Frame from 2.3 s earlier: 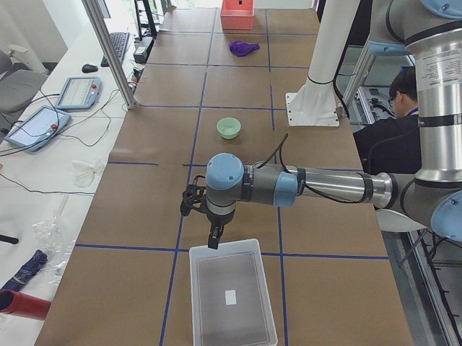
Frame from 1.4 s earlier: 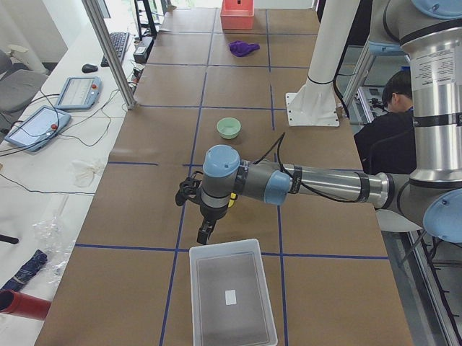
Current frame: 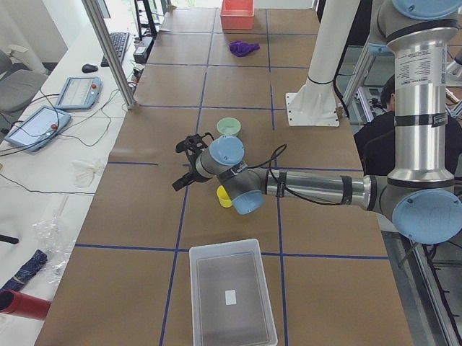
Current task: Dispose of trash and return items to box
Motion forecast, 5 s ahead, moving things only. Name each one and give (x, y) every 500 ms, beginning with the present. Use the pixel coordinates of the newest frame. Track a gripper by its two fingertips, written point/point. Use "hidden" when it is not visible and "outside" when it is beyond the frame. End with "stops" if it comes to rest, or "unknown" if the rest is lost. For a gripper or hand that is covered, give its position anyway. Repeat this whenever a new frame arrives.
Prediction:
yellow cup: (226, 196) (226, 196) (226, 196) (227, 194) (224, 213) (221, 232) (221, 248) (223, 263) (232, 263) (237, 263) (233, 264)
robot's left gripper: (191, 189)/(209, 175) (213, 201)/(221, 184) (221, 205)/(225, 196) (224, 200)/(224, 199) (229, 198)/(230, 198) (215, 228)/(215, 228) (210, 256)/(211, 256) (216, 264)/(216, 263) (224, 262)/(225, 262) (230, 263)/(232, 261) (217, 261)/(233, 250)

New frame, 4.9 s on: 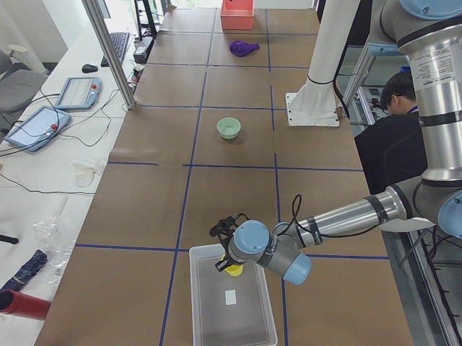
purple cloth: (243, 48) (243, 48) (243, 48) (244, 48) (245, 48) (243, 40) (239, 20) (235, 5) hidden hidden hidden
robot's left gripper: (222, 264)/(235, 255) (191, 237)/(212, 224) (169, 213)/(192, 200) (166, 209)/(189, 197) (167, 208)/(190, 196) (167, 207)/(190, 195) (167, 205)/(189, 192) (165, 201)/(188, 188) (163, 194)/(184, 180) (175, 164)/(189, 148) (206, 144)/(209, 129)
robot's right gripper: (231, 3)/outside (230, 8)/(226, 3) (235, 28)/(232, 23) (241, 50)/(239, 43) (243, 51)/(242, 48) (241, 44)/(241, 44) (237, 18)/(236, 18) outside outside outside outside

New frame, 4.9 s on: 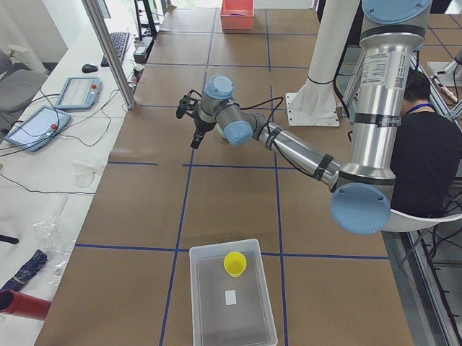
light green bowl: (229, 128) (229, 128) (230, 126) (231, 124) (228, 121) (215, 136) (212, 170) (224, 229) (236, 287) (237, 298) (236, 303)
robot's left gripper: (197, 146)/(203, 131) (227, 137)/(226, 125) (235, 138)/(233, 129) (234, 138)/(233, 134) (231, 131)/(231, 131) (207, 140)/(207, 140) (199, 185)/(200, 185) (205, 258)/(206, 258) (223, 302)/(223, 301) (232, 313)/(232, 312) (231, 309)/(236, 303)

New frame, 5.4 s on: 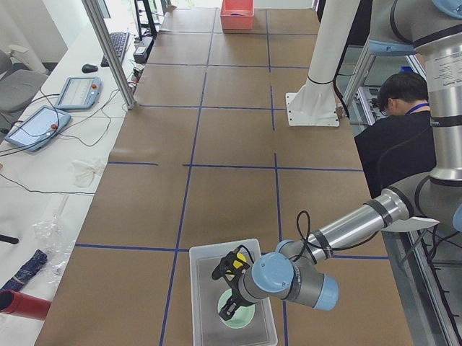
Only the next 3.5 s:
robot's left gripper: (219, 305)/(234, 286) (199, 260)/(211, 237) (213, 249)/(219, 224) (230, 256)/(233, 229) (227, 259)/(230, 232) stops
robot's right gripper: outside outside (233, 4)/outside (238, 4)/outside (241, 4)/outside (241, 4)/outside stops

